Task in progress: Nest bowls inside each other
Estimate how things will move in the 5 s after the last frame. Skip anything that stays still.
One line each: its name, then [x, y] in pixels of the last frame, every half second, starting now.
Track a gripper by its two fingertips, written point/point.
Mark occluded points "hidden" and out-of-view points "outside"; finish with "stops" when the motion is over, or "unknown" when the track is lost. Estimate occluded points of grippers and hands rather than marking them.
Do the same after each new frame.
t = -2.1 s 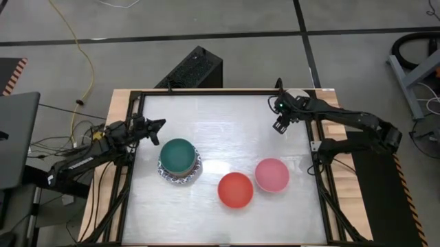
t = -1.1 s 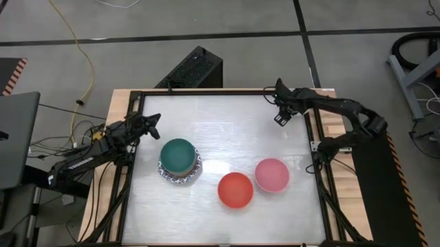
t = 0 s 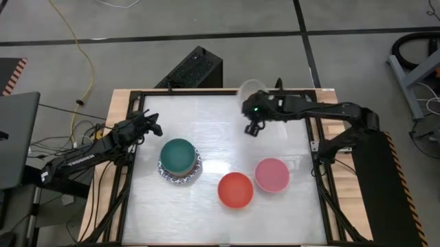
white bowl: [252, 95] [210, 121] [173, 151] [177, 150] [177, 151] stops
robot's right gripper: [245, 113]/[245, 113] [196, 146]/[196, 146] [180, 167]/[180, 167] [186, 165]/[185, 164] [189, 167]/[189, 166] [189, 167]/[189, 166] [188, 169]/[185, 164] [183, 175]/[177, 166] [166, 172]/[166, 171] [168, 170]/[168, 170] [171, 156]/[171, 156]

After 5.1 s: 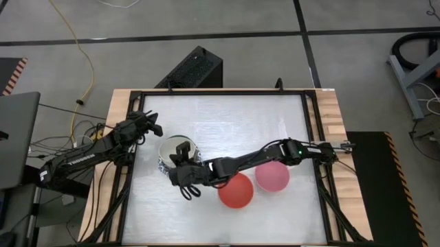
red bowl: [235, 190] [235, 190] [235, 190] [235, 190] [235, 190] [235, 190] [235, 190] [235, 190] [235, 190] [226, 182] [209, 169]
robot's right gripper: [171, 156]/[171, 156] [172, 159]/[172, 159] [167, 160]/[167, 160] [185, 160]/[185, 159] [229, 155]/[229, 152] [232, 163]/[232, 154] [239, 159]/[239, 151] [238, 171]/[238, 163] [235, 177]/[235, 170] [235, 174]/[235, 174] [213, 155]/[213, 154]

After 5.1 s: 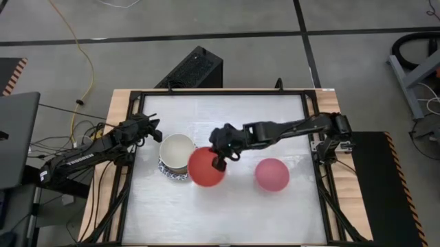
red bowl: [206, 167] [188, 145] [175, 146] [177, 148] stops
robot's right gripper: [209, 151]/[209, 150] [191, 129]/[192, 128] [177, 129]/[178, 128] [179, 131]/[179, 131] [182, 131]/[184, 127] [178, 130]/[180, 124] [179, 142]/[179, 139] [201, 126]/[201, 125] [199, 136]/[199, 136] [189, 143]/[189, 143] [190, 143]/[190, 142]

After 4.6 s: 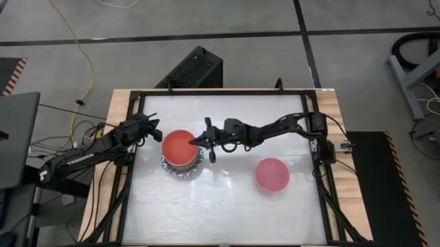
pink bowl: [272, 175] [272, 175] [272, 175] [272, 175] [272, 175] [272, 175] [272, 175] [266, 171] [241, 153] [222, 137] [194, 143]
robot's right gripper: [189, 143]/[189, 142] [190, 143]/[190, 142] [248, 134]/[249, 130] [269, 150]/[273, 141] [270, 155]/[274, 147] [270, 161]/[272, 152] [273, 163]/[275, 154] [272, 157]/[272, 156] [248, 143]/[248, 143] [231, 123]/[231, 123] [203, 126]/[203, 126]

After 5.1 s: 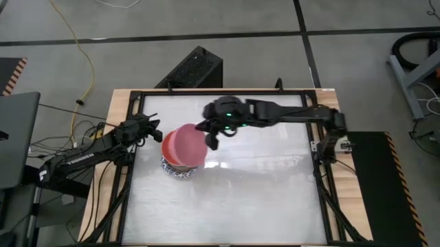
robot's right gripper: [196, 128]/[196, 127] [183, 130]/[183, 129] [185, 129]/[185, 128] [187, 132]/[188, 127] [179, 142]/[177, 136] [178, 140]/[176, 136] [187, 132]/[186, 130] [229, 118]/[229, 117] [220, 131]/[220, 130] [194, 138]/[194, 137] [192, 137]/[192, 136]

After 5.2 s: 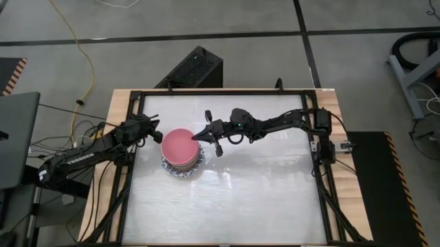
robot's left gripper: [160, 120]/[160, 120] [160, 120]/[160, 120] [160, 120]/[160, 120] [159, 120]/[159, 120] [159, 120]/[159, 120] [158, 113]/[158, 113] [152, 109]/[152, 109] [166, 123]/[166, 123] [171, 132]/[171, 132] [169, 131]/[169, 131] [166, 126]/[166, 126]
robot's right gripper: [192, 139]/[192, 138] [192, 139]/[192, 138] [190, 140]/[190, 139] [187, 141]/[186, 140] [187, 143]/[186, 142] [198, 133]/[198, 132] [252, 139]/[251, 138] [265, 148]/[265, 146] [269, 143]/[268, 142] [293, 134]/[292, 133] [280, 147]/[280, 146]

